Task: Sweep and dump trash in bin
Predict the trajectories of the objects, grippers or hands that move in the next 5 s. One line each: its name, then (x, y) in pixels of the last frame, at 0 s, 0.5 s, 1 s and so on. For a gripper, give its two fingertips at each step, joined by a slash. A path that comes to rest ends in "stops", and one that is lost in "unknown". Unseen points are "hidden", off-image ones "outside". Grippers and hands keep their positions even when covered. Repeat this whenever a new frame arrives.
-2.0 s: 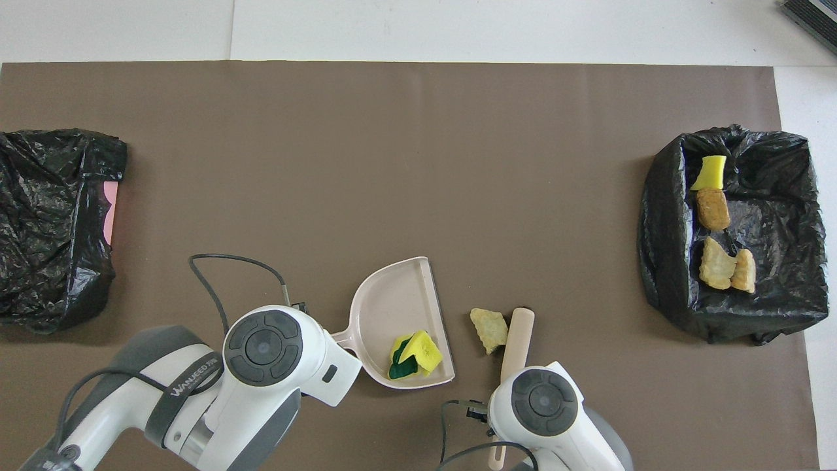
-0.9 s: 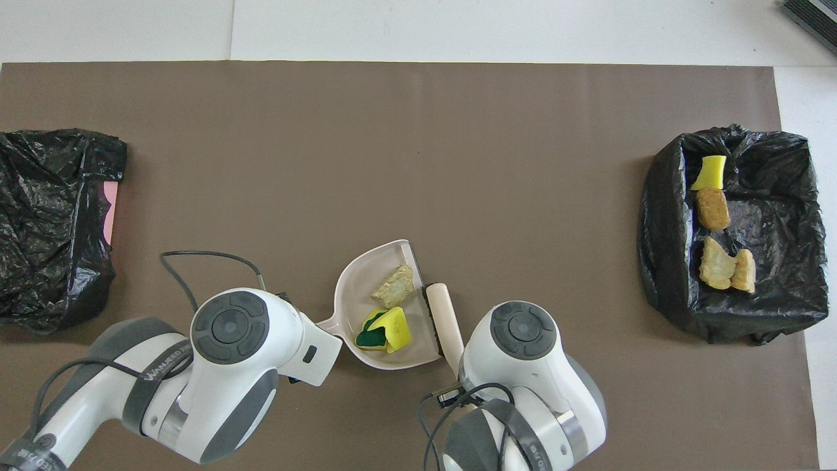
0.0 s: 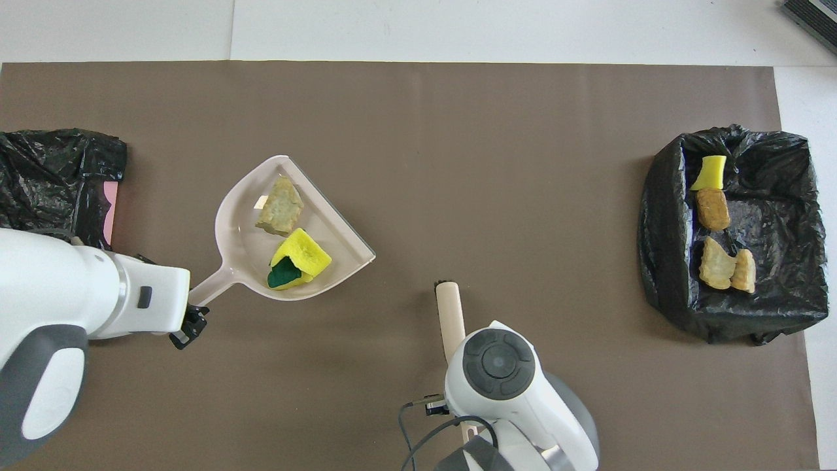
beige dustpan: (280, 235) (149, 188) (24, 198) (5, 238) hidden hidden hidden hidden (3, 203) (7, 128) (43, 94)
beige hand brush: (459, 361) (414, 383) (407, 380) stops
yellow and green sponge: (299, 259) (179, 202) (41, 209) hidden hidden hidden (0, 254) (17, 260) stops
pale tan sponge scrap: (279, 207) (141, 150) (6, 158) hidden hidden (18, 211) (17, 198) stops
robot's left gripper: (199, 310)/(187, 294) (81, 281)/(62, 269) outside outside outside outside outside outside outside outside outside
robot's right gripper: (473, 402)/(459, 404) (424, 419)/(411, 420) (425, 415)/(396, 416) (444, 391)/(389, 391) (512, 330)/(450, 334) (608, 266)/(543, 274) (730, 226)/(658, 234) (807, 217)/(731, 222) outside/(787, 216) outside/(768, 206) (830, 213)/(756, 206)

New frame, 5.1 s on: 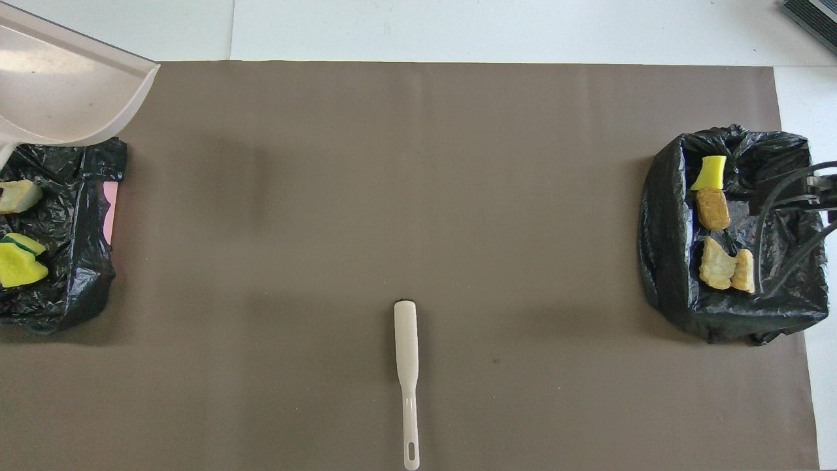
beige dustpan: (50, 89) (214, 107) (340, 137) (402, 164) (413, 177) (413, 185) stops
robot's left gripper: outside (205, 193)/(184, 191) (358, 215)/(341, 213) (395, 233)/(378, 230) (405, 246)/(389, 244) (405, 250)/(388, 248) (408, 231)/(363, 232) (337, 204)/(285, 214) (260, 213)/(203, 223) (174, 216)/(118, 224) (81, 221)/(21, 226)

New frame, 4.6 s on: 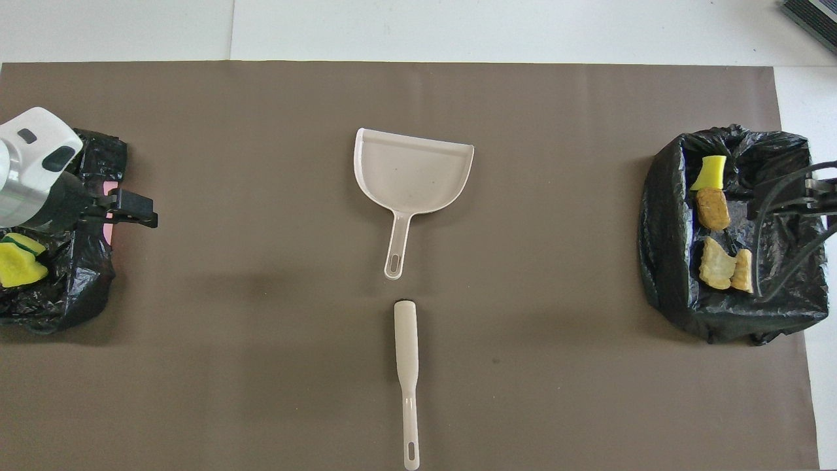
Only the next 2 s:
robot's left gripper: (151, 219)/(94, 227) (54, 215)/outside outside (29, 200)/outside (43, 237)/outside

